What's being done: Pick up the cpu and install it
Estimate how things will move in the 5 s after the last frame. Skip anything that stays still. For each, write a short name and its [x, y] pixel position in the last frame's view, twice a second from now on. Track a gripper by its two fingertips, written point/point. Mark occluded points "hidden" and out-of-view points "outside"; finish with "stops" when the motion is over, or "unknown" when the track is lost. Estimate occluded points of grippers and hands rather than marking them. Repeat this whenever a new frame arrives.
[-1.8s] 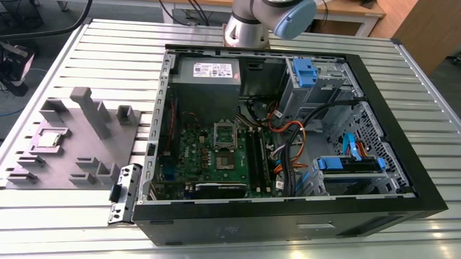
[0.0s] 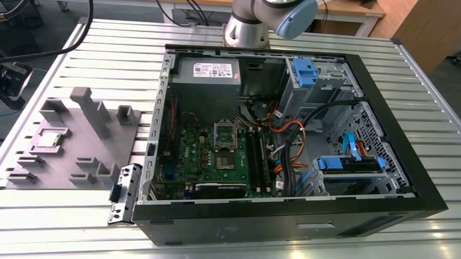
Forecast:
gripper: [23, 114]/[23, 114] [23, 114]/[23, 114] [24, 115]/[24, 115] [27, 118]/[27, 118] [30, 121]/[30, 121] [33, 124]/[33, 124] [36, 127]/[36, 127] [39, 129]/[39, 129] [42, 132]/[41, 132] [44, 135]/[44, 135] [46, 136]/[45, 136]

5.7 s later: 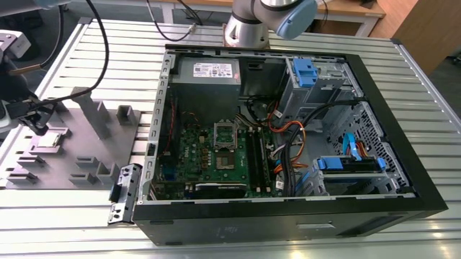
gripper: [48, 139]/[48, 139] [49, 140]/[49, 140] [50, 141]/[50, 141] [50, 141]/[50, 141] [54, 142]/[46, 141] [59, 142]/[42, 141] [62, 141]/[37, 140] [63, 142]/[38, 141] [64, 144]/[39, 143] stops

